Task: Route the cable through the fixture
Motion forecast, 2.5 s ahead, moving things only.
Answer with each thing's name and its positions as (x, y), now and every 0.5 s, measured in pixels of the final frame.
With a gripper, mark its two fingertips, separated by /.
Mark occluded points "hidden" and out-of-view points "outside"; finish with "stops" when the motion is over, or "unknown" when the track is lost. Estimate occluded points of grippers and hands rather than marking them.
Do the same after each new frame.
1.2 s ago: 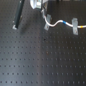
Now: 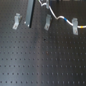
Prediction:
white cable with colored bands: (60, 17) (60, 17) (60, 17) (59, 18) (59, 18) (59, 18)
robot gripper: (48, 9)/(48, 7) (46, 10)/(47, 8) (46, 12)/(46, 10) (44, 13)/(45, 11) (43, 14)/(44, 12) (42, 14)/(43, 12)

